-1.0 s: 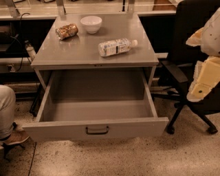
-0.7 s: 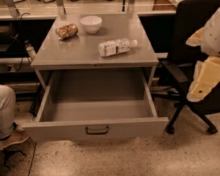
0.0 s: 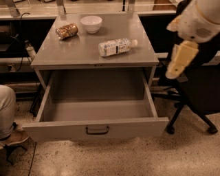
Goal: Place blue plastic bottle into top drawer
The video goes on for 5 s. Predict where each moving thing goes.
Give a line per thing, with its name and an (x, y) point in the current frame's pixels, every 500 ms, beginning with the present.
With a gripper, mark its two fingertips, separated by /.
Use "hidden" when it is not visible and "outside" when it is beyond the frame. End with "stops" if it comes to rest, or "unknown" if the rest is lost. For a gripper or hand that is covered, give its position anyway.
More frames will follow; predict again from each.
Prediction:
clear plastic bottle with blue label: (117, 47) (117, 47) (117, 47) (117, 47) (117, 47) (117, 47) (117, 47) (117, 47) (117, 47) (121, 44) (128, 42)
robot gripper: (170, 76)/(168, 28) (148, 63)/(145, 22) (140, 58)/(136, 20) (136, 61)/(131, 22) (130, 60)/(124, 23) (123, 60)/(117, 24) (120, 58)/(114, 29) (117, 56)/(113, 34) (115, 54)/(112, 40) (118, 52)/(115, 37) (125, 50)/(122, 35)

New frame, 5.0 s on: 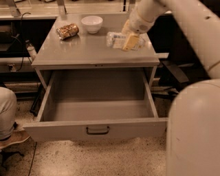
clear plastic bottle with blue label: (128, 42) (132, 50) (132, 53) (124, 69) (113, 84) (105, 94) (105, 94) (111, 96) (115, 97) (114, 96) (111, 96)
robot gripper: (125, 50)/(122, 35) (128, 59)/(125, 43) (128, 62)/(125, 46) (122, 78)/(118, 62) (111, 93)/(107, 78) (102, 102)/(98, 87) (102, 102)/(99, 88) (105, 103)/(105, 89) (108, 103)/(110, 90) (107, 101)/(110, 89) (103, 102)/(109, 87)

